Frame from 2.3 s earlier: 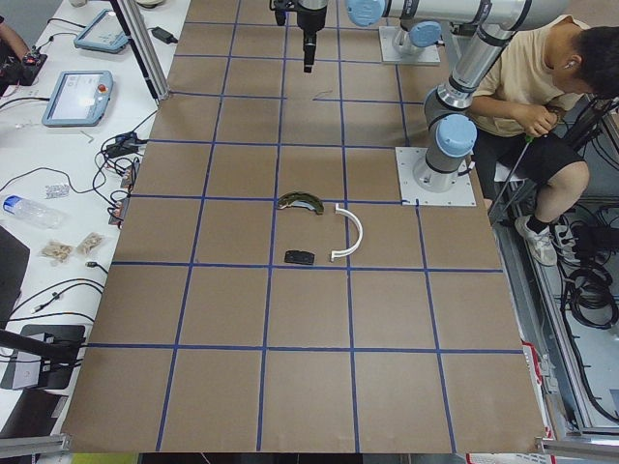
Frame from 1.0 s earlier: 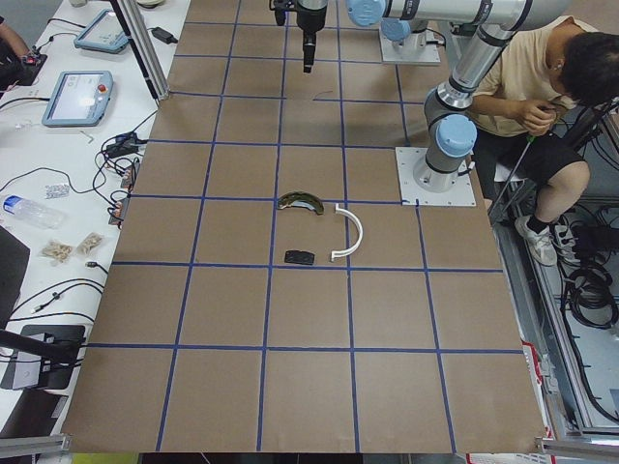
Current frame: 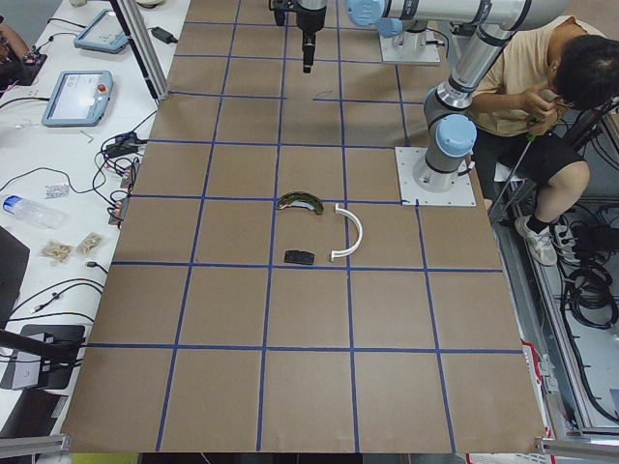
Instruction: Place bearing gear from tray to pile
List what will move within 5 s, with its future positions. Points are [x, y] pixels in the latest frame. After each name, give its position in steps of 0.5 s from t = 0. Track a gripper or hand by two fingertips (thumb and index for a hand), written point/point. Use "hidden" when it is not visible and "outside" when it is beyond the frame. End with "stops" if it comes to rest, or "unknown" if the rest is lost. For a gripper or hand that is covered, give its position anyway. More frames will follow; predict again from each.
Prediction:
hand on the left: [551, 93]/[555, 105] [551, 90]/[556, 104] [549, 88]/[556, 103] [548, 91]/[554, 105] [547, 100]/[551, 112] [547, 110]/[548, 119] [546, 114]/[546, 122] [545, 115]/[544, 123] stops
hand on the right: [537, 118]/[531, 129] [535, 117]/[530, 127] [532, 115]/[527, 126] [531, 115]/[526, 126] [540, 117]/[534, 129] [549, 120]/[541, 132] [551, 120]/[543, 133] [549, 120]/[542, 132] stops
robot's left gripper: [307, 73]/[307, 53] [307, 73]/[307, 53] [307, 73]/[307, 53] [307, 73]/[307, 53] [307, 73]/[307, 53] [307, 73]/[307, 53] [307, 73]/[307, 53] [307, 73]/[307, 53] [308, 76]/[308, 56] [309, 93]/[307, 73] [306, 108]/[305, 91]
robot's right gripper: outside outside outside outside outside [281, 3]/outside [286, 49]/[285, 45] [299, 90]/[299, 87] [300, 105]/[299, 100] [284, 59]/[281, 46] [283, 6]/outside

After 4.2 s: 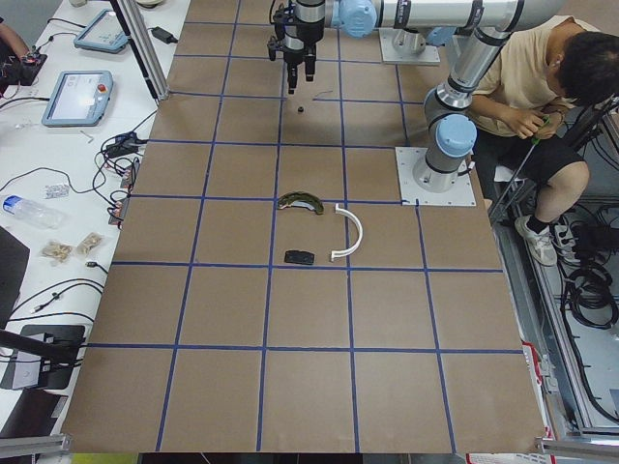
small black bearing gear: [301, 109] [301, 109] [301, 109] [301, 110] [301, 112] [302, 113] [299, 113] [297, 114] [299, 137] [305, 186] [308, 209]
robot's left gripper: [310, 82]/[309, 62] [307, 100]/[306, 82] [304, 111]/[303, 95] [304, 115]/[303, 100] [304, 117]/[304, 106] [303, 116]/[303, 108] [301, 114]/[301, 110] [295, 108]/[295, 104] [299, 133]/[299, 128] [308, 200]/[309, 194] [312, 219]/[313, 213]
robot's right gripper: [291, 93]/[290, 83] [282, 33]/[278, 21] outside outside outside outside outside outside outside outside outside

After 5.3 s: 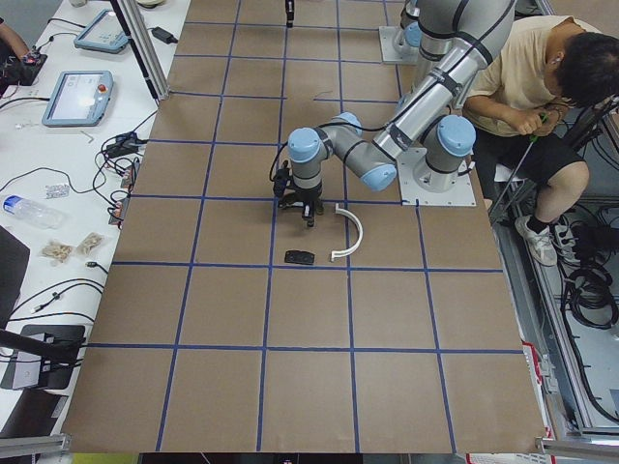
small black bearing gear: [289, 25] [301, 73] [306, 103] [307, 112] [307, 112] [307, 112] [308, 115] [307, 116] [304, 114] [301, 112] [299, 137]
robot's left gripper: [311, 221]/[313, 211] [306, 224]/[309, 201] [297, 181]/[297, 159] [298, 135]/[294, 117] [301, 114]/[297, 99] [309, 120]/[305, 105] [309, 121]/[305, 108] [308, 118]/[306, 112] [307, 117]/[306, 114] [302, 114]/[301, 111] [298, 128]/[298, 124]
robot's right gripper: [290, 29]/[290, 26] [302, 79]/[303, 75] [308, 108]/[308, 105] [289, 80]/[289, 68] [281, 16]/[281, 3] outside outside outside outside outside outside

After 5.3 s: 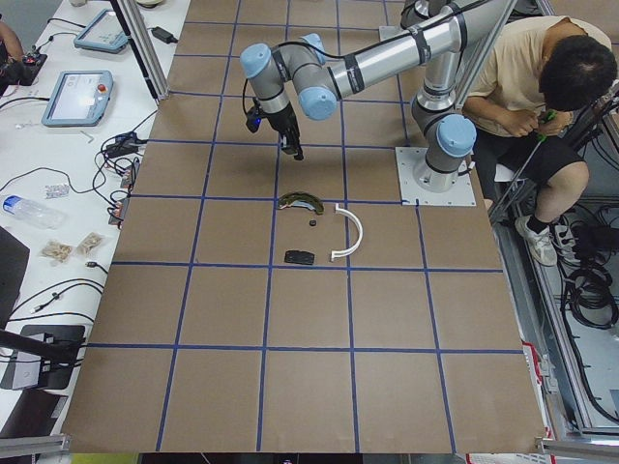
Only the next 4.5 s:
small black bearing gear: [299, 158] [305, 193] [311, 224] stops
hand on the left: [536, 115]/[536, 125] [537, 115]/[537, 124] [539, 114]/[538, 124] [537, 115]/[537, 125] [536, 116]/[536, 125] [534, 118]/[534, 128] [533, 123]/[533, 133] [532, 127]/[531, 138] [529, 131]/[528, 142] [526, 134]/[525, 145]
hand on the right: [547, 116]/[540, 128] [546, 115]/[540, 127] [545, 114]/[540, 127] [545, 115]/[539, 128] [544, 116]/[537, 129] [544, 116]/[536, 130] [544, 117]/[535, 132] [544, 118]/[533, 133] stops
robot's left gripper: [300, 164]/[301, 159] [309, 214]/[310, 209] [311, 225]/[313, 221] [306, 229]/[311, 213] [287, 191]/[294, 169] [282, 93]/[285, 76] [298, 69]/[299, 52] [299, 68]/[299, 49] [296, 70]/[295, 51] [291, 72]/[291, 53]

